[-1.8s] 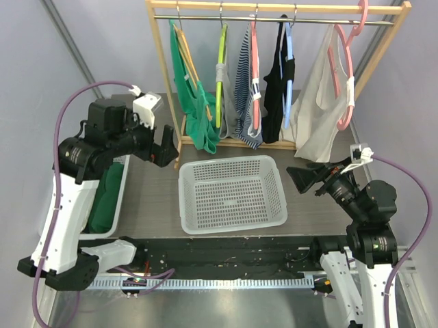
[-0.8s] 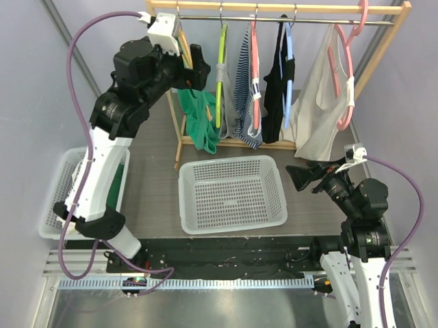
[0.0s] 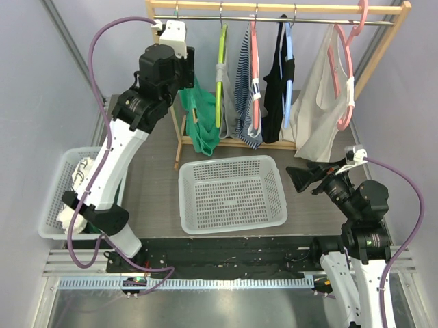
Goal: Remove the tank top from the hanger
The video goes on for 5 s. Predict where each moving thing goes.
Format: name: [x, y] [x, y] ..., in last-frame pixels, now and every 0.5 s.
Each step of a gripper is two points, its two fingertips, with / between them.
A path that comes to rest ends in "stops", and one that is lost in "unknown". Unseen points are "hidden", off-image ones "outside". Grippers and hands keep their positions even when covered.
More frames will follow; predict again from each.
green tank top: [197, 102] [197, 102] [198, 102] [195, 105] [191, 108] [186, 123] [180, 119] [181, 115] [187, 122] [202, 135] [216, 131]
yellow hanger: [185, 67] [184, 67] [182, 67] [178, 70] [175, 73] [170, 91] [148, 79] [131, 63] [109, 57] [106, 41] [147, 24]
robot's left gripper: [174, 65]/[190, 67] [164, 63]/[189, 66] [180, 66]/[190, 67] [186, 64]/[187, 65] [178, 64]/[179, 64] [167, 112]/[168, 112] [135, 82]/[136, 82] [122, 97]/[123, 98] [101, 109]/[102, 111] [97, 81]/[98, 84] [135, 39]/[136, 41]

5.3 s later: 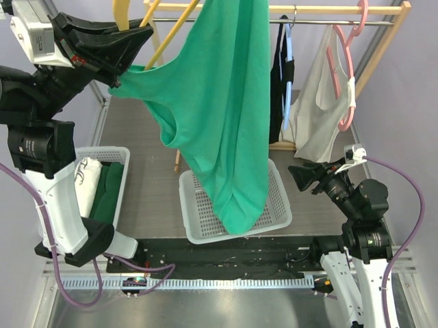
green tank top: [215, 106] [217, 131] [213, 175] [208, 193] [209, 193] [211, 192] [214, 190] [217, 187] [218, 188] [222, 183] [222, 183]
yellow hanger: [164, 7] [192, 64] [197, 127] [204, 156] [210, 156] [216, 152] [220, 148] [226, 142] [229, 144] [236, 137] [235, 137]
robot's left gripper: [148, 24]/[149, 25] [160, 96]/[161, 97] [176, 139]/[176, 140] [188, 166]/[188, 167] [195, 161]/[195, 162] [200, 159]/[200, 160] [205, 151]/[205, 152] [212, 147]/[212, 147] [217, 147]/[217, 148] [225, 140]/[226, 141] [220, 143]/[221, 144]
robot's right gripper: [290, 166]/[304, 163] [289, 167]/[303, 164] [289, 166]/[305, 161] [284, 153]/[298, 145] [281, 164]/[292, 154] [278, 158]/[287, 153] [281, 151]/[287, 148] [280, 146]/[288, 144] [280, 157]/[290, 155] [271, 186]/[282, 173] [280, 165]/[296, 158]

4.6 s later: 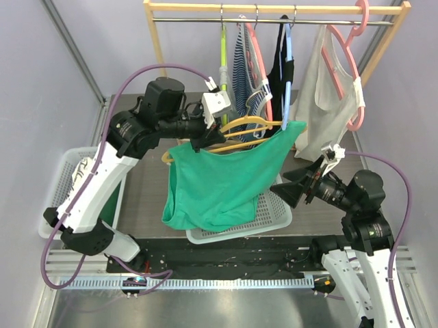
green tank top: [223, 180] [222, 184] [221, 186] [221, 188] [222, 189] [220, 189] [218, 190] [218, 190] [219, 190] [221, 188] [227, 179]
yellow hanger: [238, 134] [234, 138] [234, 141] [236, 144] [235, 147] [230, 149] [226, 150] [227, 150] [229, 150] [227, 150] [235, 133]
robot's left gripper: [225, 138]/[226, 139] [218, 144]/[219, 145] [220, 146]/[220, 147] [224, 150]/[224, 151] [225, 152]/[225, 153] [221, 153]/[221, 154] [213, 154]/[214, 155] [215, 155]/[215, 156] [217, 155]/[217, 156] [215, 157]/[216, 158] [210, 147]/[211, 148]
robot's right gripper: [272, 186]/[284, 174] [280, 159]/[295, 152] [277, 152]/[289, 147] [278, 145]/[284, 143] [283, 142]/[284, 142] [307, 148]/[307, 148] [285, 154]/[297, 152] [280, 153]/[289, 150] [284, 149]/[284, 149] [315, 136]/[316, 136] [319, 148]/[319, 148]

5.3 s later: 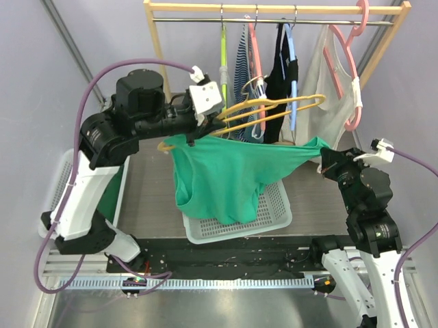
green tank top: [231, 173] [237, 180] [225, 189] [224, 193] [224, 194] [225, 195] [225, 191] [225, 188] stops
yellow hanger: [245, 116] [249, 140] [250, 141] [249, 158] [249, 168] [251, 170] [258, 170] [265, 164] [268, 162] [268, 163] [268, 166]
robot's left gripper: [226, 123]/[227, 125] [232, 144]/[233, 145] [234, 145]/[234, 147] [234, 161]/[234, 162] [235, 169]/[234, 170] [237, 171]/[237, 172] [238, 144]/[241, 175] [191, 128]/[205, 156] [199, 131]/[208, 144] [203, 130]/[203, 130] [180, 108]/[180, 108]
robot's right gripper: [324, 149]/[325, 150] [325, 143]/[325, 143] [286, 162]/[304, 159] [289, 163]/[305, 142] [281, 162]/[289, 146] [275, 167]/[280, 156] [278, 165]/[279, 164] [281, 159]/[282, 158] [282, 155]/[283, 155] [285, 157]/[285, 156] [285, 163]/[285, 163]

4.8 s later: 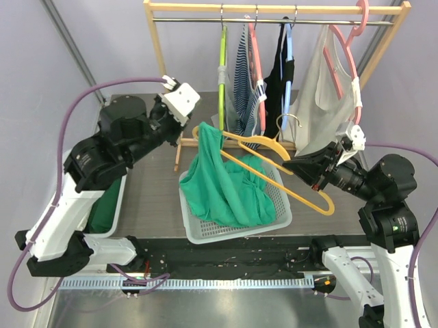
green tank top: [224, 186] [229, 189] [229, 189] [228, 189] [226, 187] [224, 183] [228, 183] [232, 176] [229, 171] [227, 177] [230, 187]
yellow hanger: [268, 163] [270, 170] [269, 170] [269, 171] [270, 172] [275, 175] [295, 167] [313, 151] [318, 139] [318, 138] [321, 138]
robot's left gripper: [192, 113]/[192, 113] [189, 128]/[202, 146] [207, 146]/[216, 159] [215, 144]/[215, 144] [205, 130]/[205, 130] [188, 121]/[188, 121] [216, 140]/[216, 140] [217, 117]/[217, 118] [209, 110]/[209, 110] [215, 119]/[215, 120] [234, 141]/[234, 141]
robot's right gripper: [285, 160]/[285, 159] [286, 166]/[286, 165] [285, 166]/[286, 165] [284, 167]/[285, 167] [284, 167]/[285, 166] [292, 173]/[293, 173] [319, 190]/[319, 189] [348, 174]/[349, 173] [343, 156]/[344, 156] [342, 155]/[343, 154] [346, 158]/[347, 157]

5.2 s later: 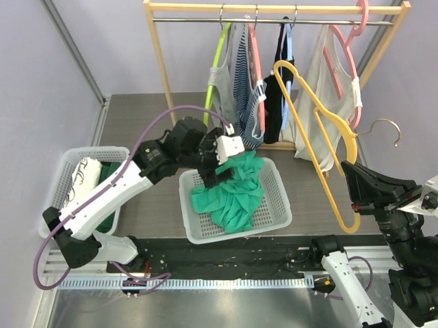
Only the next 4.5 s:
yellow hanger: [322, 138] [322, 139] [322, 141] [320, 145] [319, 146] [319, 146] [315, 146] [291, 151] [264, 182] [261, 189]
robot's left gripper: [221, 154]/[228, 178] [229, 149]/[239, 173] [232, 158]/[238, 175] [238, 162]/[238, 162] [243, 158]/[243, 158] [230, 198]/[230, 199] [225, 184]/[229, 207] [216, 157]/[221, 191] [199, 150]/[205, 189] [224, 164]/[222, 200]
robot's right gripper: [346, 157]/[347, 157] [346, 158]/[347, 158] [345, 159]/[346, 159] [344, 162]/[345, 162] [343, 163]/[344, 162] [343, 162]/[344, 162] [346, 162]/[347, 161] [314, 160]/[315, 159] [283, 179]/[283, 178] [279, 182]/[279, 181]

